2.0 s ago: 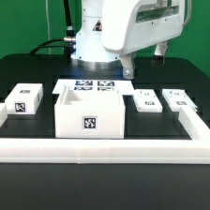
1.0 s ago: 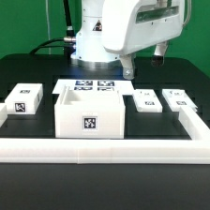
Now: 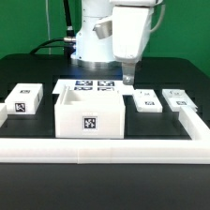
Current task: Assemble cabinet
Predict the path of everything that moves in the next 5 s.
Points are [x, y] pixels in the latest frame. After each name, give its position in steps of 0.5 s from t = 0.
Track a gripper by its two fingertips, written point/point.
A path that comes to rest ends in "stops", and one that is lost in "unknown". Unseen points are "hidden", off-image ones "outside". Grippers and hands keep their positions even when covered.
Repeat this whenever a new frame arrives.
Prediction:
white cabinet body: [90, 112] [90, 112] [90, 112] [90, 112] [90, 112] [89, 112] [87, 112] [86, 112] [86, 114] [87, 117] [98, 119]
gripper: [129, 82]/[134, 71] [112, 87]/[111, 74] [102, 89]/[103, 74] [99, 90]/[101, 76] [98, 93]/[99, 79] [99, 104]/[100, 88] [98, 103]/[99, 92] [99, 98]/[99, 97] [99, 98]/[99, 97] [100, 102]/[101, 101] [112, 105]/[112, 105]

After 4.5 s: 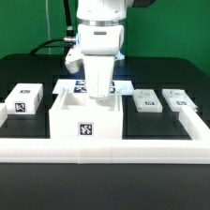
white cabinet body: [87, 117] [98, 119] [109, 121] [137, 122] [150, 123] [157, 124] [163, 124] stops
gripper: [100, 102]/[101, 101] [112, 105]/[112, 105] [118, 106]/[117, 105] [140, 109]/[140, 108] [149, 110]/[149, 109] [157, 111]/[157, 110] [163, 111]/[163, 110] [164, 115]/[160, 106] [166, 120]/[157, 102] [164, 105]/[157, 89] [166, 90]/[159, 76]

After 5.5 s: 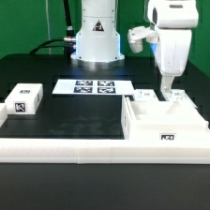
white cabinet door: [179, 100] [179, 100] [179, 100] [179, 100] [179, 100] [180, 100] [181, 95] [167, 89] [162, 87] [164, 89] [164, 89]
gripper: [165, 90]/[160, 76] [177, 91]/[170, 79] [177, 97]/[171, 84] [182, 104]/[175, 90] [180, 101]/[176, 94] [177, 99]/[176, 98] [178, 94]/[177, 93] [161, 82]/[161, 81] [159, 84]/[158, 83] [161, 85]/[161, 84] [160, 85]/[159, 84]

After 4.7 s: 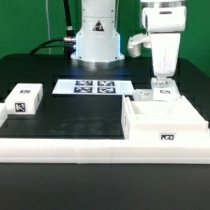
white cabinet door: [165, 90] [163, 89] [163, 89] [163, 89] [164, 88] [165, 87] [165, 88] [165, 91] [166, 93] [167, 96] [168, 99]
gripper: [161, 85]/[161, 84] [159, 85]/[159, 84] [159, 85]/[159, 84] [159, 84]/[159, 83] [161, 83]/[161, 82] [161, 83]/[160, 82] [161, 85]/[161, 83] [161, 85]/[161, 84] [162, 90]/[161, 88] [162, 91]/[161, 90] [163, 94]/[163, 93]

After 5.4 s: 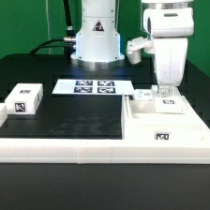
white cabinet door: [168, 99] [171, 107] [173, 110] stops
gripper: [163, 94]/[162, 93] [166, 102]/[165, 101] [167, 106]/[166, 105] [168, 110]/[165, 101] [169, 114]/[164, 98] [164, 87]/[159, 75] [162, 87]/[157, 75] [157, 86]/[153, 75] [149, 88]/[147, 77] [148, 90]/[146, 79] [148, 99]/[146, 87]

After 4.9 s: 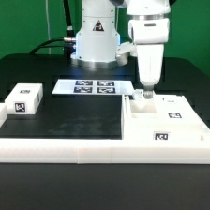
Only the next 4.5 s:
white cabinet door: [147, 100] [147, 100] [147, 100] [147, 100] [140, 89] [136, 86] [137, 87] [138, 89] [139, 90] [140, 92]
gripper: [148, 98]/[146, 86] [148, 101]/[146, 90] [147, 97]/[147, 96] [147, 97]/[147, 96] [142, 81]/[142, 80] [136, 82]/[136, 81] [137, 82]/[137, 81] [139, 84]/[139, 82] [139, 86]/[139, 85] [139, 86]/[139, 85]

